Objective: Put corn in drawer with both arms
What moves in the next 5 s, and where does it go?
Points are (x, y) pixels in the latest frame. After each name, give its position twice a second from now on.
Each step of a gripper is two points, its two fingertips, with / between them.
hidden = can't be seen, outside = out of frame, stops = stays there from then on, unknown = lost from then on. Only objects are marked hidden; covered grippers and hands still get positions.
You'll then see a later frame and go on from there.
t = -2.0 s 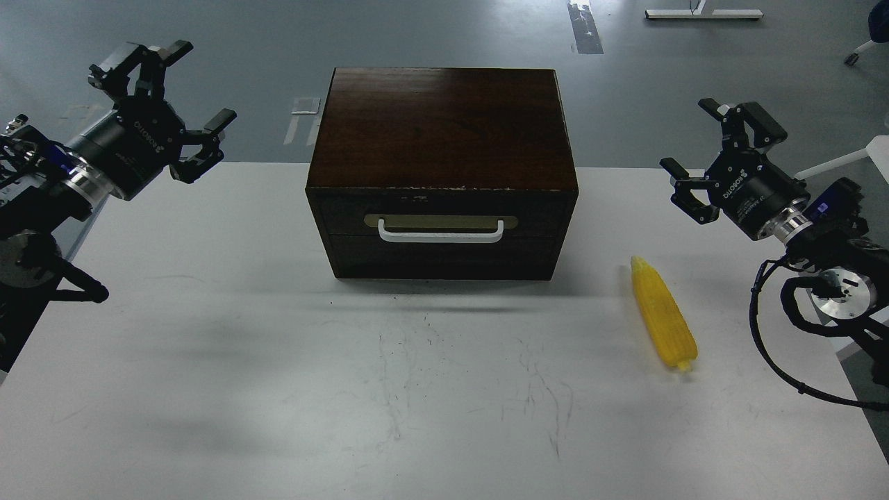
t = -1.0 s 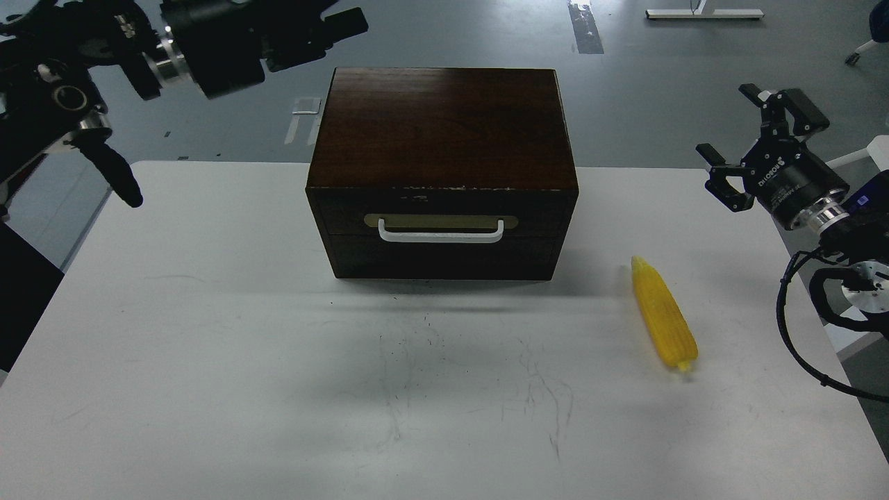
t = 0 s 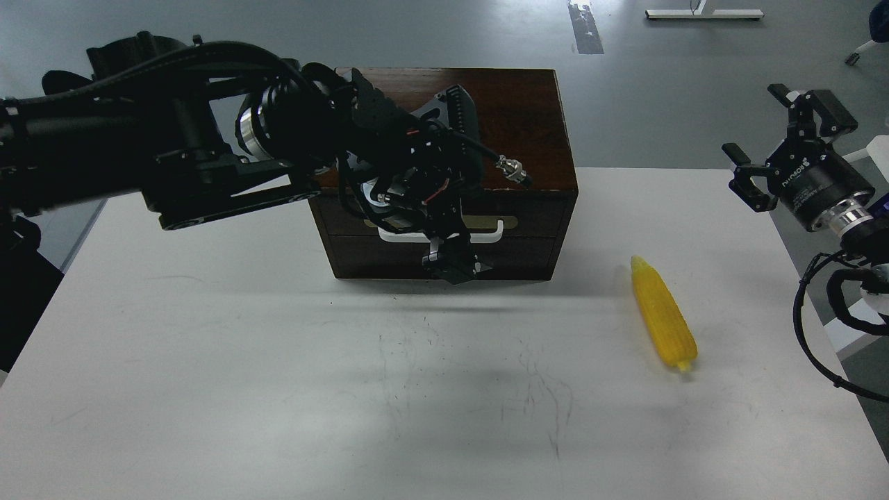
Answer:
wooden drawer with white handle: (442, 218) (442, 218) (442, 218) (442, 218) (442, 218) (442, 222) (443, 241) (442, 259) stops
robot's left gripper: (481, 271)/(475, 206) (449, 274)/(444, 213) (438, 287)/(433, 226) (436, 292)/(432, 232) (437, 297)/(434, 237) (440, 318)/(440, 257) (450, 369)/(459, 304) (456, 400)/(470, 330) (469, 366)/(480, 294) (527, 173)/(490, 137) (327, 30)/(337, 96)
robot's right gripper: (774, 90)/(730, 145) (774, 96)/(731, 150) (778, 96)/(734, 149) (779, 96)/(735, 150) (785, 97)/(741, 151) (789, 98)/(745, 152) (793, 100)/(748, 154) (793, 101)/(748, 155) (798, 100)/(752, 154) (826, 95)/(778, 151) (820, 82)/(781, 143)

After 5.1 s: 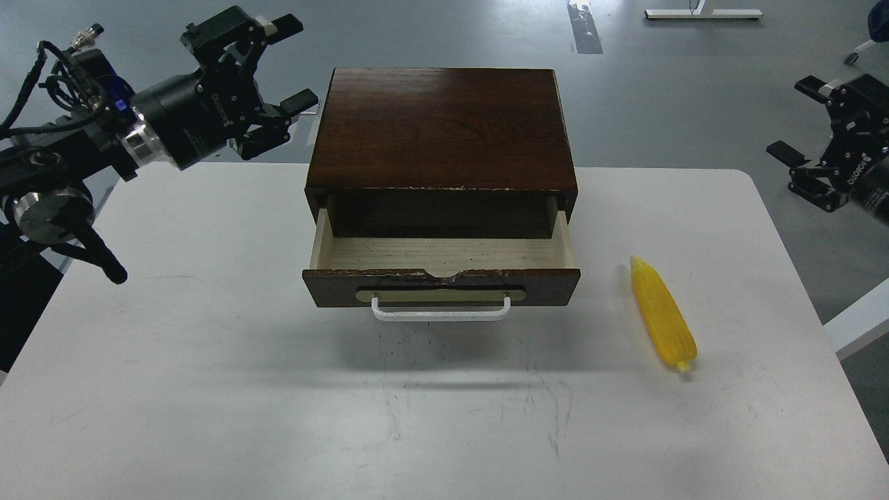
yellow corn cob: (664, 314) (664, 314) (664, 314) (664, 314) (663, 312) (631, 232) (561, 104) (430, 161) (426, 216) (430, 226) (433, 235)
robot's left gripper: (297, 24)/(315, 92) (229, 27)/(265, 94) (226, 20)/(264, 88) (227, 20)/(265, 88) (222, 18)/(261, 87) (220, 18)/(259, 86) (220, 11)/(260, 80) outside/(251, 70) outside/(233, 67) outside/(233, 67) outside/(245, 70)
robot's right gripper: (806, 84)/(776, 144) (708, 185)/(745, 193) (655, 270)/(696, 262) (639, 311)/(679, 301) (644, 323)/(659, 320) (660, 283)/(660, 283) (551, 109)/(552, 108) (450, 183)/(451, 177) (447, 241)/(448, 206) (446, 252)/(449, 195) (384, 146)/(422, 100)

